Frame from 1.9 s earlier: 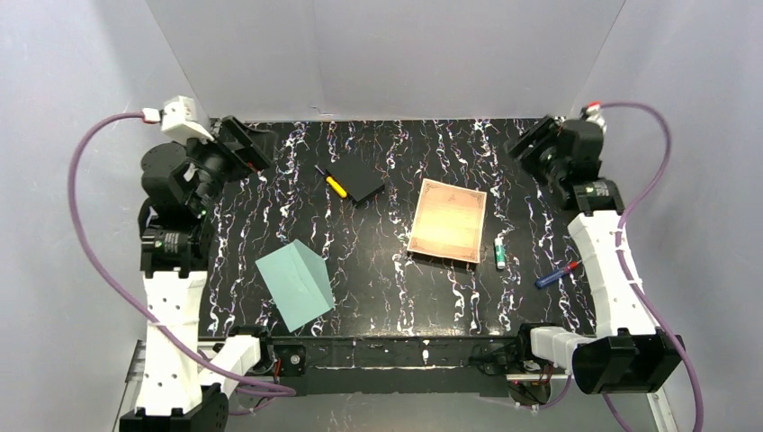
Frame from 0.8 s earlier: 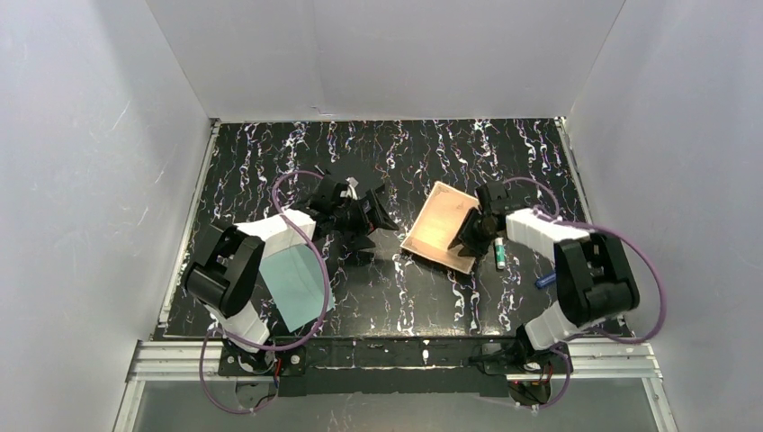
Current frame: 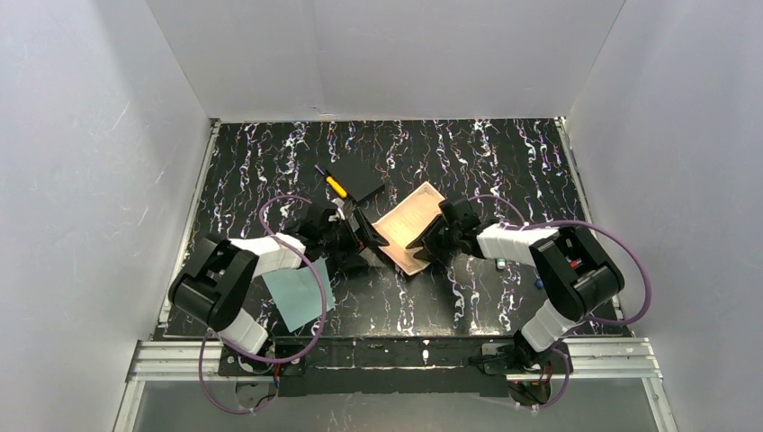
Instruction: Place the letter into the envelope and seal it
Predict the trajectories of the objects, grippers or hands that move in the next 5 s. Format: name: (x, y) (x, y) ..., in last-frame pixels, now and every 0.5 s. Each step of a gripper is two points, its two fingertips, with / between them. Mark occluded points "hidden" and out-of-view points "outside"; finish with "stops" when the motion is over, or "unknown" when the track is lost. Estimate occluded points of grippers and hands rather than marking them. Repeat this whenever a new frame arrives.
cream paper letter: (414, 228) (409, 227) (399, 218) (378, 213) (373, 231) (370, 233) (366, 230) (372, 231) (379, 225) (397, 147) (404, 95)
robot's left gripper: (368, 261)/(388, 243) (382, 246)/(384, 244) (374, 214)/(374, 214) (355, 217)/(356, 217) (348, 234)/(348, 234) (344, 237)/(344, 238) (341, 237)/(341, 237) (337, 236)/(337, 236) (330, 206)/(342, 233) (306, 153)/(339, 165) (351, 109)/(371, 105)
robot's right gripper: (409, 248)/(415, 255) (401, 246)/(408, 253) (400, 197)/(409, 202) (375, 163)/(393, 152) (383, 211)/(387, 198) (362, 222)/(362, 201) (357, 209)/(361, 185) (363, 218)/(361, 207) (360, 215)/(360, 215) (414, 120)/(414, 120) (437, 55)/(437, 55)

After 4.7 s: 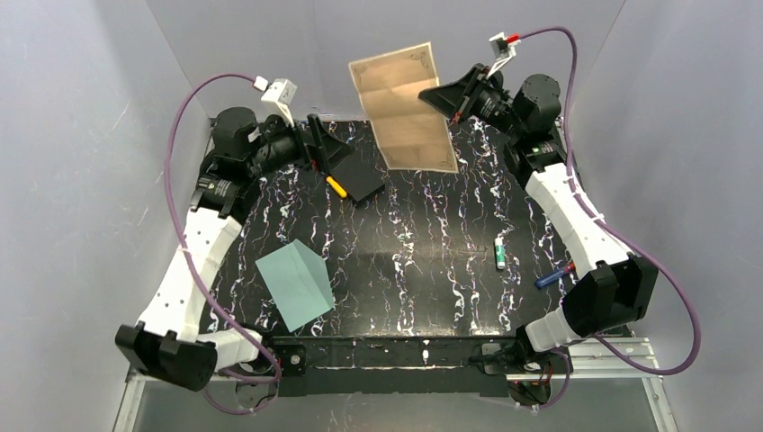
cream paper letter: (404, 110) (403, 88) (404, 77) (405, 75) (406, 78) (391, 103) (386, 131) (381, 157) (377, 172) (378, 162) (388, 125)
robot's left gripper: (329, 141)/(355, 146) (354, 92)/(371, 89) (368, 105)/(373, 99) (366, 90)/(367, 86) (371, 91)/(371, 91) (370, 90)/(370, 90) (365, 101)/(365, 101) (363, 133)/(363, 133) (362, 141)/(362, 142) (360, 132)/(360, 136) (308, 120)/(324, 116)
robot's right gripper: (421, 92)/(421, 92) (436, 59)/(436, 59) (437, 59)/(437, 59) (441, 55)/(441, 55) (433, 57)/(429, 63) (421, 107)/(419, 96) (427, 101)/(436, 86) (386, 139)/(391, 122) (387, 151)/(387, 147) (387, 142)/(387, 142) (424, 89)/(424, 89)

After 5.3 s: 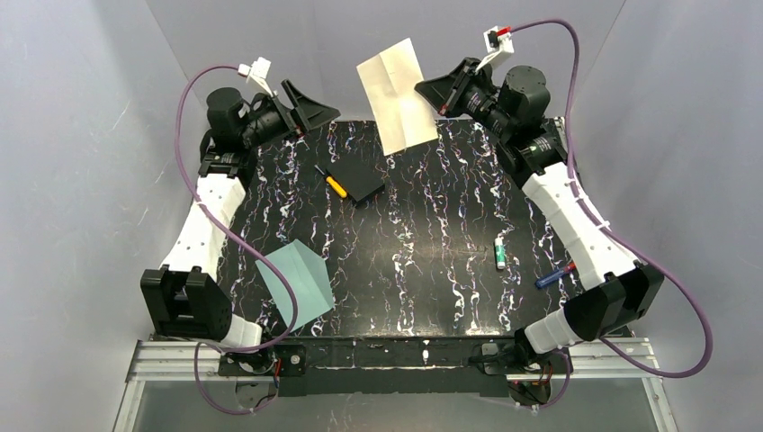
cream paper letter: (397, 97) (372, 84) (370, 79) (367, 82) (369, 90) (376, 90) (379, 95) (360, 120) (348, 113) (344, 119) (342, 121)
robot's left gripper: (323, 119)/(338, 110) (353, 102)/(353, 89) (350, 82)/(348, 80) (352, 85)/(348, 82) (351, 86)/(345, 83) (337, 103)/(334, 93) (335, 112)/(337, 102) (347, 116)/(349, 107) stops
robot's right gripper: (417, 84)/(417, 84) (399, 72)/(399, 72) (395, 71)/(395, 71) (394, 71)/(394, 71) (391, 76)/(391, 76) (390, 72)/(390, 72) (382, 90)/(382, 90) (357, 109)/(357, 109) (352, 106)/(352, 106) (351, 110)/(351, 110) (348, 111)/(348, 111)

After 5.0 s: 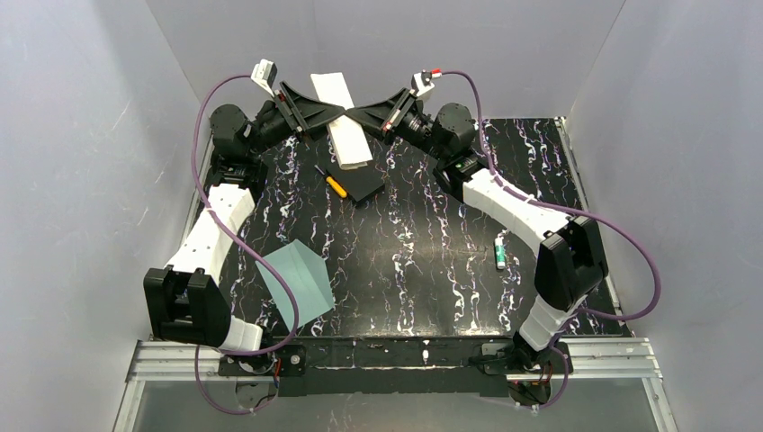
cream paper letter: (342, 121) (341, 123) (344, 113) (348, 103) (346, 106) (342, 114) (340, 118) (342, 118) (343, 118) (366, 147) (400, 190)
robot's left gripper: (346, 115)/(346, 108) (345, 123)/(344, 112) (345, 120)/(344, 115) (343, 121)/(342, 112) (342, 118)/(342, 114) (342, 116)/(342, 112) (342, 115)/(342, 114) (343, 118)/(343, 118) (344, 120)/(344, 120) (323, 181)/(335, 166) (305, 265)/(325, 252)
robot's right gripper: (348, 111)/(348, 111) (347, 112)/(347, 112) (349, 104)/(349, 104) (354, 92)/(354, 92) (351, 97)/(351, 97) (348, 103)/(348, 103) (343, 108)/(343, 108) (351, 100)/(358, 112) (343, 108)/(343, 110) (365, 131)/(365, 131) (400, 190)/(400, 190)

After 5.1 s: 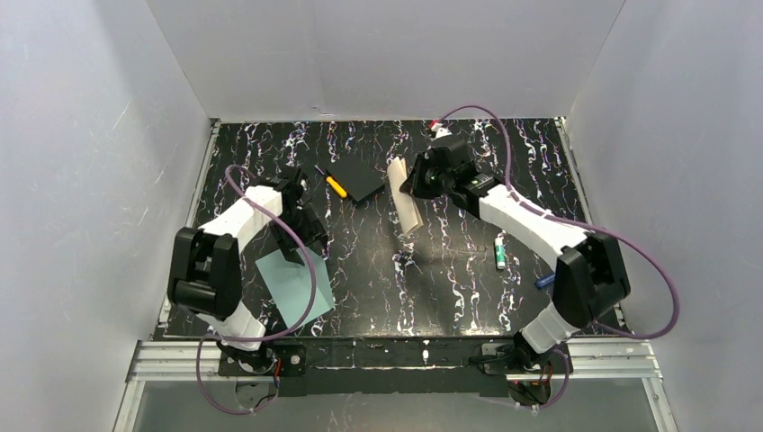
cream paper letter: (404, 196) (419, 193) (424, 191) (414, 194) (380, 219) (371, 228) (371, 232) (370, 225) (371, 180) (367, 174) (363, 170)
teal envelope: (296, 284) (292, 286) (326, 274) (356, 263) stops
robot's left gripper: (305, 263)/(325, 251) (308, 265)/(317, 261) (343, 247)/(343, 246) (361, 232)/(377, 223) (328, 263)/(336, 259) (333, 262)/(337, 260) (334, 263)/(338, 261) (334, 257)/(341, 253) (338, 189)/(355, 175) (356, 156)/(358, 153) (359, 149)/(359, 149)
robot's right gripper: (402, 188)/(402, 188) (419, 186)/(419, 186) (424, 182)/(424, 182) (415, 184)/(415, 184) (366, 215)/(366, 215) (369, 219)/(369, 219) (367, 227)/(367, 227) (368, 224)/(368, 224) (375, 166)/(375, 166) (366, 163)/(366, 163) (351, 178)/(350, 178)

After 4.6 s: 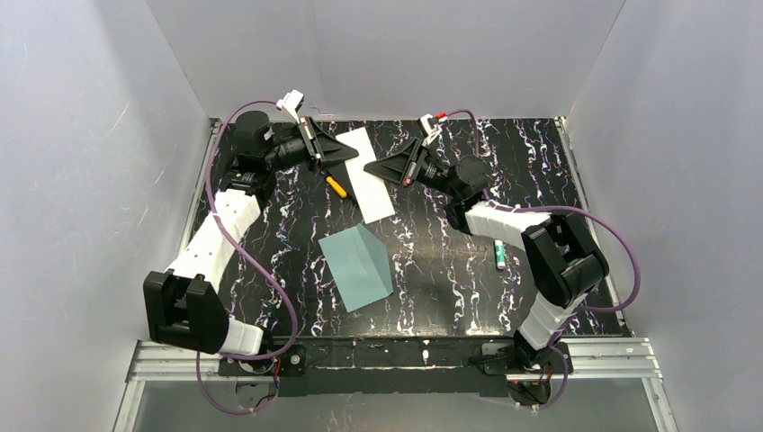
cream paper letter: (366, 175) (362, 168) (354, 163) (355, 168) (355, 169) (355, 173) (358, 215) (368, 222) (370, 221) (368, 224) (368, 233)
robot's left gripper: (358, 152)/(358, 151) (357, 144)/(358, 144) (348, 138)/(348, 137) (349, 145)/(349, 145) (349, 146)/(349, 145) (342, 153)/(348, 146) (312, 255)/(329, 238) (318, 270)/(326, 261) (323, 274)/(332, 265) stops
robot's right gripper: (365, 165)/(365, 165) (349, 186)/(348, 186) (352, 194)/(352, 194) (360, 169)/(359, 169) (357, 165)/(356, 166) (355, 167)/(355, 167) (360, 219)/(360, 219) (368, 221)/(368, 221) (371, 223)/(371, 223) (368, 224)/(368, 224) (371, 234)/(371, 234)

